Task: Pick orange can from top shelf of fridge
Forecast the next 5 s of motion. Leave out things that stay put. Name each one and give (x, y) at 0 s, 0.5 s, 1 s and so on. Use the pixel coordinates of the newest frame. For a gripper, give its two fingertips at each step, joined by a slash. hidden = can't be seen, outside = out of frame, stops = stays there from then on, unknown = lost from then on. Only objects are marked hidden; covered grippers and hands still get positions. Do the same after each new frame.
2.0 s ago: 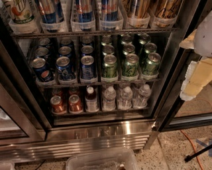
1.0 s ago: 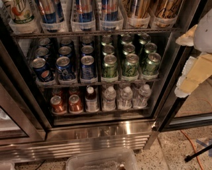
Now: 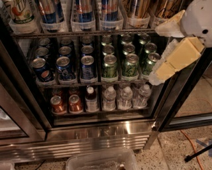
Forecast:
robot gripper: (151, 83)/(156, 30) (149, 85)/(157, 32) (143, 95)/(155, 40) (129, 97)/(145, 43) (120, 90)/(137, 37) (118, 87)/(139, 36) (111, 84)/(141, 37) (120, 71)/(160, 33) (148, 56)/(197, 36) (150, 57)/(196, 40) (150, 57)/(196, 41)

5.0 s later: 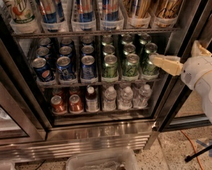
robot gripper: (150, 57)/(196, 41) (150, 57)/(196, 42) (150, 56)/(196, 43) (142, 60)/(192, 45) (126, 65)/(177, 48) (114, 68)/(165, 49) (113, 66)/(164, 47) (105, 58)/(159, 41) (102, 53)/(157, 39) (109, 49)/(166, 34) (116, 44)/(175, 30)

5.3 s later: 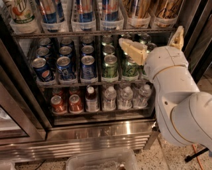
robot gripper: (120, 41)/(181, 27) (123, 36)/(185, 25) (126, 31)/(189, 23) (127, 30)/(190, 23) (132, 28)/(194, 24) (130, 31)/(190, 27) (129, 33)/(188, 28) (135, 30)/(181, 27) (141, 28)/(174, 25) stops

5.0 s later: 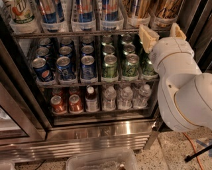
robot gripper: (141, 26)/(175, 24) (142, 24)/(177, 23) (144, 19)/(181, 20) (148, 13)/(184, 14) (150, 10)/(185, 13) (152, 9)/(185, 13) (152, 6)/(185, 10) (151, 3)/(184, 6) (152, 2)/(182, 5) (153, 2)/(181, 5) (154, 2)/(180, 4)

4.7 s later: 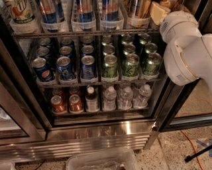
orange LaCroix can: (167, 9) (167, 8) (169, 7) (171, 5) (173, 3) (174, 2) (176, 1) (178, 1) (170, 2) (148, 6) (113, 15)
robot gripper: (153, 2)/(181, 5) (154, 2)/(180, 4) (156, 1)/(181, 3) (157, 0)/(183, 1) (158, 0)/(185, 0) (158, 0)/(187, 0) (159, 0)/(190, 0) (160, 1)/(192, 0) (152, 1)/(185, 0) (131, 6)/(164, 2) (96, 18)/(124, 9)

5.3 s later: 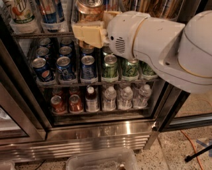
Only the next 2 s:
orange LaCroix can: (89, 21) (87, 26) (88, 44) (89, 61) (82, 76)
robot gripper: (73, 26)/(97, 13) (71, 32)/(94, 18) (75, 50)/(95, 35) (76, 69)/(96, 52) (69, 86)/(88, 65)

